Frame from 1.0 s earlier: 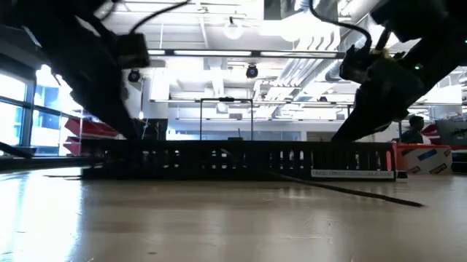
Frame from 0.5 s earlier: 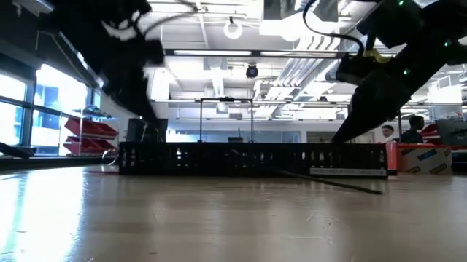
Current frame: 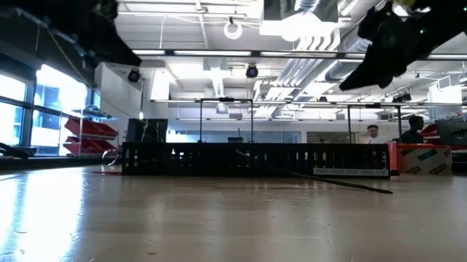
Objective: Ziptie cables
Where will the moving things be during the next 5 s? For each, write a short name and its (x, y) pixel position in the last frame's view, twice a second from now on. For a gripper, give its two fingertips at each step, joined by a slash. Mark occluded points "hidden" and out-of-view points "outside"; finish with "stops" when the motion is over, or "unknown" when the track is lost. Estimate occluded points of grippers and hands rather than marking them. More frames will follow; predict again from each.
robot's left gripper: (142, 63)/(142, 63) (121, 77)/(121, 77) (118, 73)/(118, 73) (119, 78)/(119, 78) (119, 79)/(119, 79) (118, 70)/(118, 70) (120, 54)/(120, 54) (123, 58)/(123, 58) (112, 58)/(112, 58) (115, 60)/(115, 60) (123, 67)/(123, 67)
robot's right gripper: (340, 91)/(340, 91) (362, 56)/(362, 56) (373, 70)/(373, 70) (376, 72)/(375, 72) (375, 74)/(375, 74) (377, 66)/(377, 66) stops

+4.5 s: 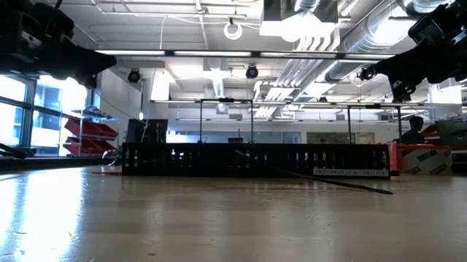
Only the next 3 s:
robot's left gripper: (115, 60)/(115, 60) (123, 67)/(123, 67) stops

